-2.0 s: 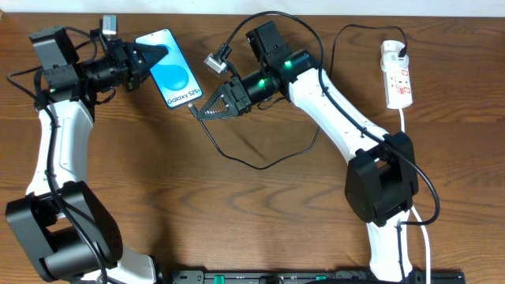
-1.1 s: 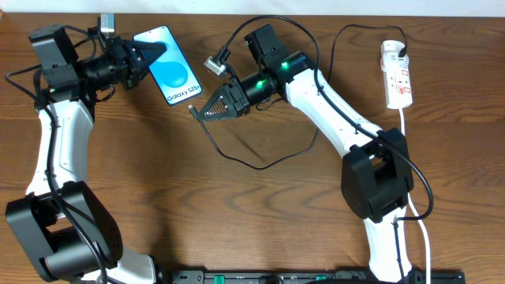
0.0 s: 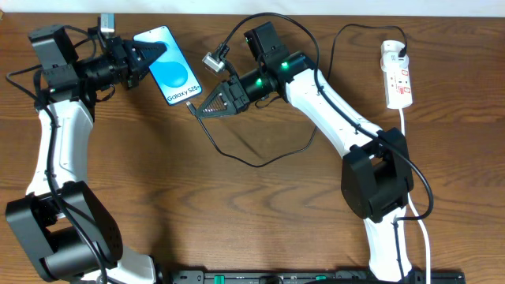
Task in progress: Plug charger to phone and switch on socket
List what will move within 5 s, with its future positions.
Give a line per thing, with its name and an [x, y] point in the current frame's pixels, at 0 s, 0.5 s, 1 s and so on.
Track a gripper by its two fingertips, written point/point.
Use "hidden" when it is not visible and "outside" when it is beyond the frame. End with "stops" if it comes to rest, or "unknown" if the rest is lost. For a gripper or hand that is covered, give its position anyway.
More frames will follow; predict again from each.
Galaxy phone with blue screen: [167, 65] [167, 65] [167, 65] [167, 65] [167, 64] [167, 63] [171, 68] [177, 73] [185, 83] [206, 107] [218, 121]
black charger cable: [316, 129] [315, 129] [315, 129] [314, 129] [314, 128] [313, 128] [315, 127] [318, 125] [322, 125] [326, 129] [329, 130]
robot's left gripper: [165, 49]/[165, 48] [165, 49]/[165, 48] [165, 49]/[165, 48] [165, 49]/[165, 48] [166, 48]/[166, 48] [166, 48]/[166, 47] [166, 47]/[167, 47] [173, 50]/[173, 49] [181, 70]/[181, 70] [214, 94]/[215, 94] [216, 109]/[217, 109]
robot's right gripper: [198, 114]/[198, 114] [197, 113]/[197, 113] [197, 113]/[197, 113] [198, 110]/[198, 110] [197, 108]/[197, 108] [194, 106]/[194, 106] [193, 103]/[193, 103] [201, 92]/[204, 96] [241, 60]/[246, 68] [249, 82]/[269, 87] [278, 83]/[308, 80]

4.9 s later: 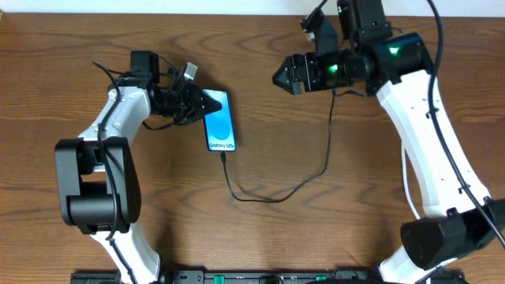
Galaxy phone with blue screen: [218, 120] [216, 124] [215, 128] [214, 131] stops
robot's left gripper: [218, 108]/[219, 107] [214, 117]/[215, 116] [215, 119]/[216, 118] [211, 122]/[219, 117] [207, 124]/[217, 118] [190, 123]/[204, 117] [174, 123]/[190, 118] [140, 82]/[164, 75] [133, 88]/[171, 77] stops
robot's right gripper: [276, 81]/[304, 77] [277, 90]/[308, 85] [277, 92]/[308, 87] [277, 93]/[309, 87] [277, 93]/[309, 87] [277, 93]/[309, 87] [283, 92]/[308, 87] [331, 76]/[331, 76] [404, 66]/[404, 66] [411, 83]/[411, 83] [412, 73]/[412, 73]

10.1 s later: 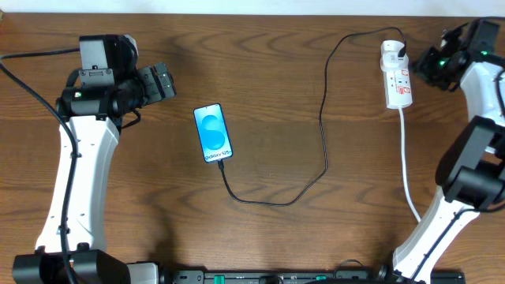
robot's left gripper: [133, 89]/[171, 77] [133, 89]/[171, 77] [133, 89]/[171, 77] [133, 89]/[171, 77] [133, 89]/[171, 77] [133, 89]/[171, 77] [133, 89]/[171, 77] [133, 89]/[171, 77] [133, 89]/[171, 78] [103, 92]/[152, 86] [119, 150]/[164, 149]
robot's right gripper: [413, 64]/[416, 67] [412, 66]/[430, 74] [386, 92]/[427, 95] [385, 111]/[427, 116] [372, 103]/[423, 84] [357, 154]/[404, 140] [348, 169]/[391, 155] stops

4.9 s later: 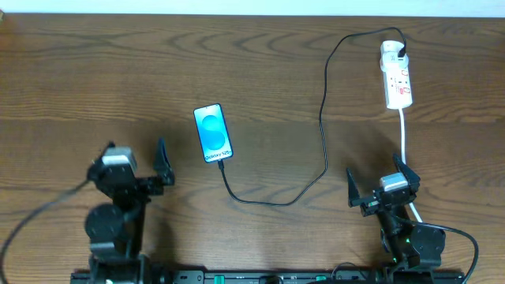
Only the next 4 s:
robot's left gripper: [115, 143]/[161, 141] [126, 160]/[169, 159] stops

